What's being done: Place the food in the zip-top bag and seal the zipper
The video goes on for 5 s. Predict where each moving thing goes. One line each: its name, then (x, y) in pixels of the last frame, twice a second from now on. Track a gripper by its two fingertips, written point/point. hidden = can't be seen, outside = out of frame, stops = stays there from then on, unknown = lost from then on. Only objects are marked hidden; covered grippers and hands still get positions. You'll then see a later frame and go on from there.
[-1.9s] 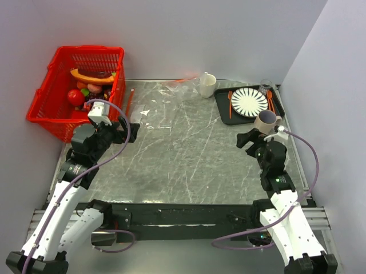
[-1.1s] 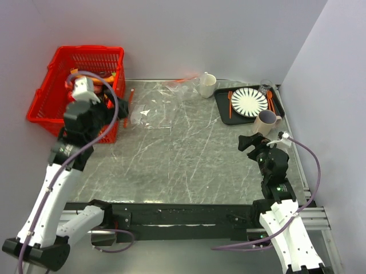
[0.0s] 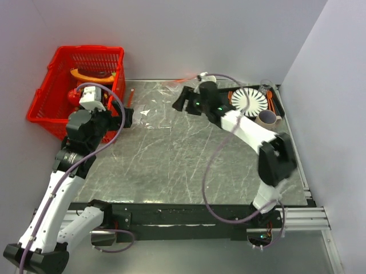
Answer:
clear zip-top bag with orange zipper: (152, 109) (152, 109) (151, 110) (155, 118) (167, 133) (172, 139) (172, 139) (172, 139) (173, 139) (176, 140) (176, 141)
robot's left gripper: (112, 111)/(132, 109) (115, 119)/(134, 118) (119, 120)/(138, 120) (117, 119)/(137, 120) (117, 120)/(137, 120) (117, 120)/(137, 119) (116, 119)/(136, 119) (116, 119)/(136, 119) (116, 119)/(136, 120) (117, 120)/(136, 120) (121, 121)/(139, 120)
robot's right gripper: (173, 106)/(185, 108) (161, 112)/(173, 114) (165, 117)/(172, 118) (175, 134)/(175, 134) (196, 147)/(209, 144) (174, 141)/(188, 137) (148, 144)/(162, 138) (147, 149)/(160, 143) (155, 150)/(155, 150) (160, 152)/(160, 152) (153, 149)/(168, 143)

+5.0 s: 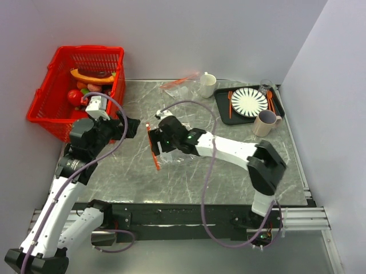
clear zip-top bag with orange zipper: (176, 142) (176, 142) (179, 141) (181, 141) (182, 141) (187, 141) (192, 135) stops
robot's left gripper: (120, 121)/(139, 120) (115, 122)/(134, 121) (116, 122)/(135, 121) (124, 127)/(141, 126) (124, 127)/(141, 125) (124, 127)/(142, 126) (143, 136)/(158, 134) (154, 133)/(166, 127) (157, 125)/(168, 119) (162, 125)/(170, 120) (166, 123)/(171, 120)
robot's right gripper: (153, 150)/(168, 143) (154, 151)/(166, 145) (165, 154)/(165, 154) (165, 142)/(180, 137) (164, 160)/(180, 151) (177, 160)/(177, 160) (181, 142)/(181, 142) stops

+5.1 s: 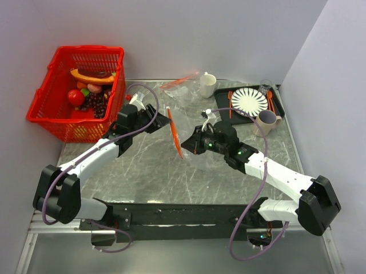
clear zip-top bag with orange zipper: (193, 137) (193, 136) (194, 136) (194, 136) (193, 137) (187, 131) (186, 132) (186, 133) (187, 134) (196, 134) (211, 132)
robot's left gripper: (166, 123)/(171, 120) (166, 122)/(171, 119) (167, 122)/(171, 119) (173, 124)/(173, 123) (175, 121)/(175, 121) (180, 115)/(180, 115) (181, 118)/(181, 118) (181, 119)/(181, 119) (180, 120)/(180, 120) (181, 121)/(181, 121) (188, 121)/(188, 121)
robot's right gripper: (182, 144)/(182, 144) (182, 144)/(182, 144) (183, 144)/(183, 144) (183, 144)/(183, 144) (180, 143)/(190, 140) (183, 125)/(188, 123) (179, 128)/(187, 125) (180, 130)/(185, 128) (188, 129)/(201, 127) (199, 128)/(200, 128) (213, 113)/(213, 113)

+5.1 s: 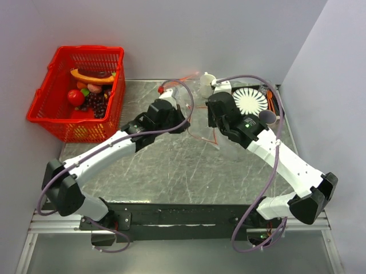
clear zip-top bag with orange zipper: (213, 132) (214, 146) (215, 145) (214, 143) (212, 142) (210, 142) (211, 142) (211, 142) (211, 142) (207, 144) (195, 150)
dark red and orange toy food slab: (93, 77) (93, 77) (93, 77) (93, 77) (93, 77) (93, 77) (93, 77) (93, 77) (90, 69) (91, 62) (111, 74)
robot's left gripper: (189, 124)/(189, 124) (182, 145)/(182, 145) (180, 144)/(183, 144) (170, 134)/(185, 134) (98, 103)/(119, 93) (71, 105)/(88, 92) (81, 86)/(91, 70) (94, 87)/(97, 79) (95, 80)/(95, 80) (84, 58)/(84, 57) (98, 65)/(99, 65)
robot's right gripper: (213, 114)/(213, 114) (212, 127)/(212, 127) (211, 125)/(211, 125) (205, 129)/(205, 129) (201, 130)/(201, 130) (198, 131)/(198, 131) (199, 132)/(199, 132) (199, 131)/(199, 131) (200, 131)/(200, 131) (199, 132)/(199, 132) (189, 132)/(189, 132)

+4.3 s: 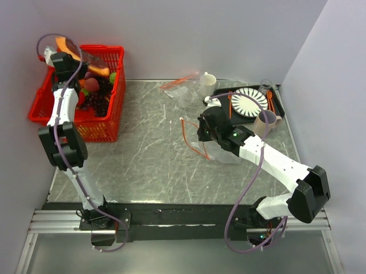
clear zip-top bag with orange zipper: (211, 142) (200, 148) (188, 154) (181, 158) (181, 157) (181, 154) (184, 150) (201, 140) (217, 131) (218, 134) (213, 143)
dark red and orange toy food slab: (83, 57) (103, 69) (123, 81) (143, 97) (162, 115) (173, 135) (183, 154) (201, 146) (219, 138) (219, 141) (212, 147)
robot's left gripper: (86, 64)/(87, 63) (87, 59)/(87, 59) (122, 81)/(122, 81) (142, 108)/(142, 108) (160, 123)/(160, 123) (166, 136)/(166, 137) (164, 128)/(168, 148) (157, 112)/(166, 129) (122, 93)/(142, 93) (83, 96)/(101, 85) (76, 99)/(93, 87)
robot's right gripper: (199, 132)/(199, 132) (195, 133)/(195, 133) (182, 137)/(182, 137) (178, 142)/(178, 142) (178, 141)/(178, 141) (179, 139)/(179, 139) (180, 137)/(180, 137) (182, 134)/(182, 134) (213, 115)/(213, 115) (204, 134)/(204, 134) (199, 131)/(199, 131)

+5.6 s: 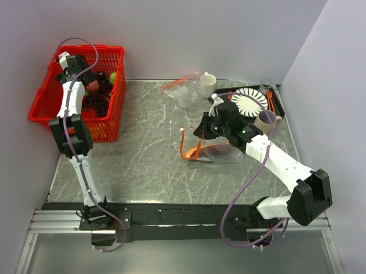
clear zip-top bag with orange zipper: (209, 147) (208, 148) (208, 148) (207, 149) (199, 148) (196, 145) (196, 144) (196, 145) (198, 144) (198, 144) (192, 145)
dark red and orange toy food slab: (208, 151) (206, 152) (206, 152) (206, 153) (197, 153) (194, 152) (193, 152) (192, 152) (194, 152) (194, 152) (188, 152)
red toy tomato: (76, 97) hidden hidden hidden (139, 96) (166, 122) (179, 134) (193, 140) (201, 141) (202, 140) (197, 136)
robot's left gripper: (73, 91)/(88, 81) (73, 104)/(87, 97) (72, 94)/(84, 88) (85, 82)/(96, 74) (140, 106)/(149, 102) (170, 135)/(178, 134) (177, 146)/(188, 146) (178, 137)/(195, 138) (170, 135)/(186, 135) (172, 136)/(180, 137) (177, 128)/(177, 128)
robot's right gripper: (195, 133)/(195, 133) (193, 134)/(193, 134) (193, 134)/(193, 134) (193, 138)/(193, 138) (192, 130)/(192, 130) (188, 129)/(188, 129) (189, 125)/(189, 125) (192, 124)/(192, 124) (196, 123)/(196, 123) (194, 124)/(194, 124) (191, 139)/(202, 139)

